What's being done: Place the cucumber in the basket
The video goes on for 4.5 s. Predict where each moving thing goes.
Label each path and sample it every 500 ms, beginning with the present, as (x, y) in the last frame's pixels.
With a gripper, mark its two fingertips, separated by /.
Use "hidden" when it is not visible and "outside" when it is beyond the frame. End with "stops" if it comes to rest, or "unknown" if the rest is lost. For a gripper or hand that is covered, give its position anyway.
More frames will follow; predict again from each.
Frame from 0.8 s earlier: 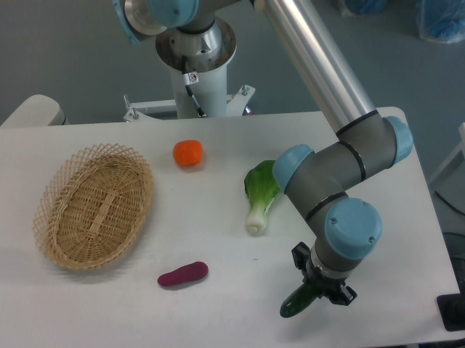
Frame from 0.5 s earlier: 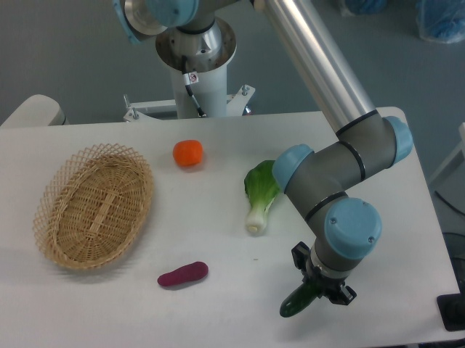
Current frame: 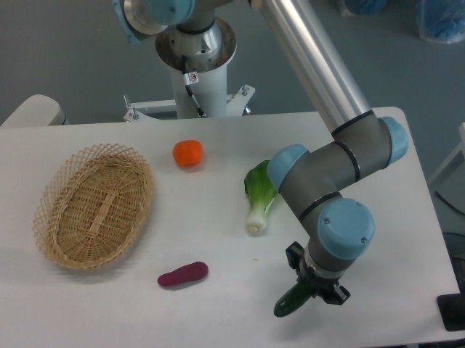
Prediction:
dark green cucumber: (307, 289) (272, 282) (212, 266) (160, 235) (115, 210) (100, 209) stops
gripper: (314, 291)/(308, 285) (284, 284)/(278, 278) (220, 267)/(214, 262) (159, 227)/(154, 221) (119, 211)/(115, 205) (112, 222)/(91, 192) (127, 236)/(105, 206) (181, 255)/(155, 224) (247, 274)/(218, 243) (321, 288)/(290, 257)

